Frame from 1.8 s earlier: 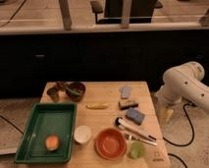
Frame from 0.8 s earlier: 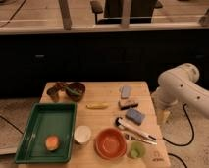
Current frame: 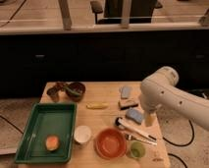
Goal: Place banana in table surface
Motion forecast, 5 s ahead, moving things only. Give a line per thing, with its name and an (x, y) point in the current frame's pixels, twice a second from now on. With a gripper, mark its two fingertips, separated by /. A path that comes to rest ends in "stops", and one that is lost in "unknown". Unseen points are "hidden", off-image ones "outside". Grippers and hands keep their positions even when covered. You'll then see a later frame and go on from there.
robot's right gripper: (147, 126)/(138, 102) (141, 126)/(132, 103) (132, 125)/(123, 102) (126, 123)/(117, 100) (123, 121)/(113, 99) (119, 119)/(110, 98) (117, 117)/(108, 97) (115, 115)/(107, 95) (114, 113)/(106, 94) (113, 112)/(105, 93) (112, 112)/(104, 94)

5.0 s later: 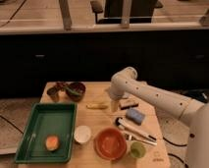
robot's right gripper: (112, 112)/(104, 94) (111, 112)/(103, 94) (110, 112)/(102, 94) (110, 112)/(102, 95) (110, 112)/(102, 95) (110, 112)/(102, 95) (111, 112)/(102, 95) (111, 112)/(102, 96) (109, 112)/(100, 96) (105, 113)/(97, 97) (104, 114)/(95, 98)

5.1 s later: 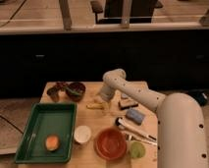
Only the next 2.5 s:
yellow banana: (97, 106) (96, 106) (97, 107) (97, 106) (98, 104) (98, 100)
robot's right gripper: (103, 113)/(95, 99) (99, 110)/(96, 104) (98, 107)/(97, 106) (98, 107)/(98, 106) (99, 103)/(99, 102) (100, 99)/(99, 98)

